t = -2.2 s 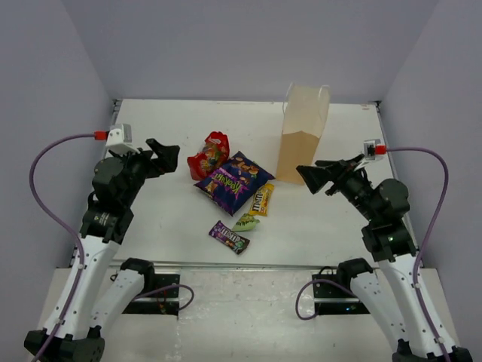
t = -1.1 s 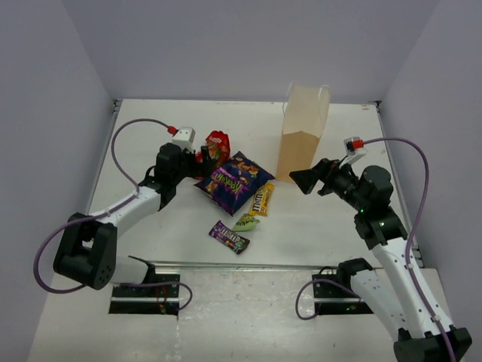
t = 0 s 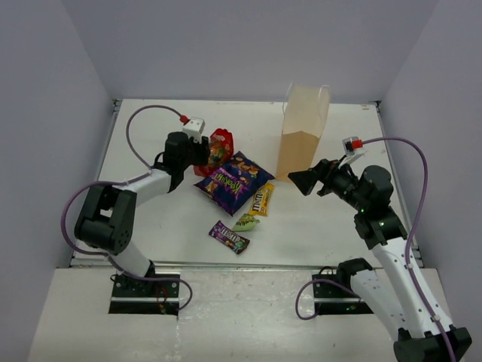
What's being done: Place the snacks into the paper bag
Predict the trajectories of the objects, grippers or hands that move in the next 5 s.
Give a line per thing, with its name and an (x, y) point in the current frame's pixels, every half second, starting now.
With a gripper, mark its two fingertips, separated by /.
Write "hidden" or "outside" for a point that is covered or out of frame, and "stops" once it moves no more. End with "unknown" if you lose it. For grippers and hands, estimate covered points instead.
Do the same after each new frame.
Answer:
red snack bag: (215, 152) (216, 152) (235, 126) (274, 110) (298, 100) (294, 89) (295, 91) (299, 103) (296, 152) stops
robot's left gripper: (198, 149)/(209, 152) (210, 150)/(211, 151) (221, 119)/(222, 119) (256, 104)/(256, 104) (286, 105)/(286, 105) (282, 92)/(282, 92) (286, 86)/(287, 86) (286, 87)/(295, 87) (275, 76)/(297, 78) (204, 115)/(227, 119) (186, 179)/(205, 172)
robot's right gripper: (290, 174)/(308, 169) (290, 174)/(308, 169) (298, 171)/(318, 169) (319, 163)/(341, 170) (335, 161)/(356, 172) (336, 162)/(358, 173) (336, 162)/(358, 173) (336, 162)/(358, 173) (329, 162)/(352, 172) (320, 150)/(345, 157) (318, 149)/(343, 156)

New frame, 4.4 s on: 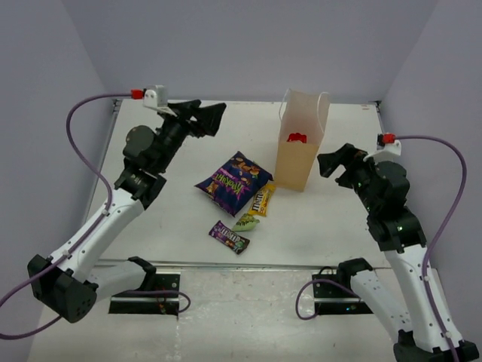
large dark blue snack bag: (235, 183) (235, 183) (235, 183) (235, 183) (235, 183) (235, 181) (233, 173) (231, 151) (248, 128) (275, 111) (287, 109)
robot's left gripper: (201, 101)/(225, 104) (189, 175)/(208, 169) (190, 201)/(206, 191) (196, 201)/(210, 190) (204, 191)/(214, 180) (216, 181)/(216, 181) (216, 162)/(217, 162) (223, 133)/(224, 133) (244, 104)/(244, 105) (277, 80)/(278, 80) (292, 79)/(293, 80)

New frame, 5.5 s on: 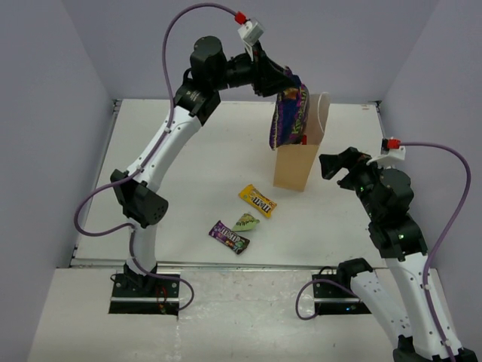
large dark blue snack bag: (290, 111) (301, 129) stops
small green snack packet: (246, 222) (246, 222) (246, 222) (246, 222) (246, 222) (246, 222) (245, 222) (244, 221) (247, 211) (257, 173) (286, 134)
robot's left gripper: (292, 75)/(296, 82) (286, 59)/(296, 76) (239, 110)/(257, 126) (219, 170)/(239, 177) (206, 190)/(227, 196) (204, 203)/(225, 205) (201, 208)/(222, 208) stops
robot's right gripper: (322, 155)/(346, 161) (321, 155)/(345, 161) (320, 157)/(344, 163) (315, 162)/(338, 167) (295, 178)/(315, 182) (261, 208)/(281, 209) (245, 221)/(264, 225) (244, 218)/(251, 220) (246, 215)/(246, 215) (258, 182)/(258, 182) (290, 135)/(290, 135)

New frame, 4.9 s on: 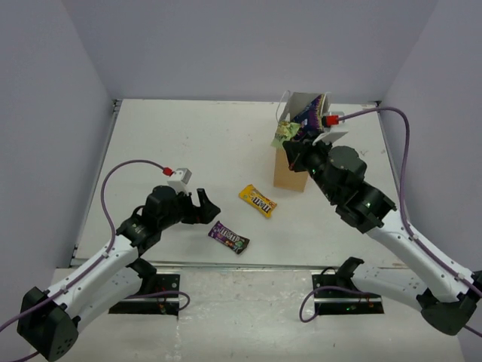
purple-brown M&M's packet: (229, 238) (229, 238) (229, 238) (229, 238) (229, 238) (231, 233) (240, 204) (254, 166) (265, 133) (282, 114) (282, 123)
robot's left gripper: (198, 207)/(219, 209) (196, 192)/(219, 196) (199, 193)/(222, 198) (201, 198)/(224, 201) (204, 221)/(224, 224) (218, 233)/(218, 233) (230, 206)/(230, 207) (243, 160)/(243, 160) (253, 129)/(253, 129) (272, 112)/(272, 112) (269, 97)/(292, 108)
robot's right gripper: (285, 141)/(285, 141) (290, 124)/(291, 124) (278, 115)/(308, 119) (303, 148)/(330, 152) (292, 163)/(319, 164) (290, 167)/(316, 167) (295, 167)/(321, 168) (310, 164)/(335, 168) (314, 163)/(339, 169) stops

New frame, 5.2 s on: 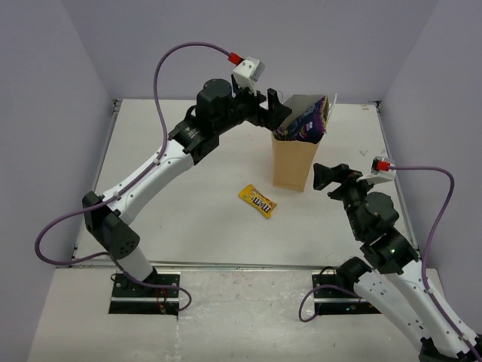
yellow M&M's packet: (258, 201) (258, 201) (258, 201) (258, 201) (258, 201) (258, 201) (258, 201) (258, 201) (258, 201) (260, 203) (270, 209)
robot's left gripper: (267, 97)/(291, 110) (234, 133)/(258, 145) (232, 179)/(252, 186) (239, 186)/(257, 192) (239, 190)/(257, 195) (237, 190)/(254, 195) (236, 190)/(254, 195) (237, 191)/(254, 196) (234, 195)/(252, 198) (241, 189)/(257, 191) (254, 202)/(254, 202)
robot's right gripper: (316, 163)/(341, 169) (316, 163)/(341, 169) (308, 164)/(334, 166) (279, 136)/(304, 133) (272, 131)/(288, 128) (277, 122)/(278, 121) (283, 114)/(313, 114) (311, 125)/(342, 127) (316, 148)/(346, 149) (315, 153)/(344, 153) (315, 155)/(344, 155)

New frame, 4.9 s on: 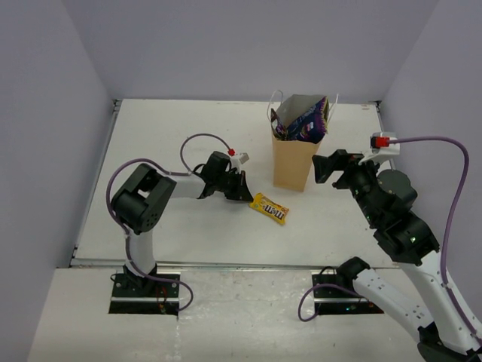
yellow M&M's packet: (269, 208) (275, 213) (275, 213) (275, 213) (268, 210) (265, 209) (260, 206) (266, 205) (280, 176) (298, 130) (306, 100)
robot's left gripper: (253, 200)/(253, 200) (259, 204)/(259, 204) (250, 196)/(262, 198) (249, 194)/(261, 197) (248, 199)/(261, 201) (247, 201)/(260, 203) (248, 200)/(260, 202) (248, 200)/(260, 203) (234, 176)/(249, 183) (224, 171)/(238, 183) (222, 173)/(237, 185)
robot's right gripper: (315, 155)/(344, 155) (313, 158)/(342, 159) (290, 198)/(313, 204) (279, 213)/(298, 224) (273, 209)/(286, 217) (275, 211)/(282, 216) (267, 206)/(274, 210) (275, 211)/(276, 211) (293, 184)/(293, 184) (316, 135)/(316, 135) (311, 106)/(316, 107)

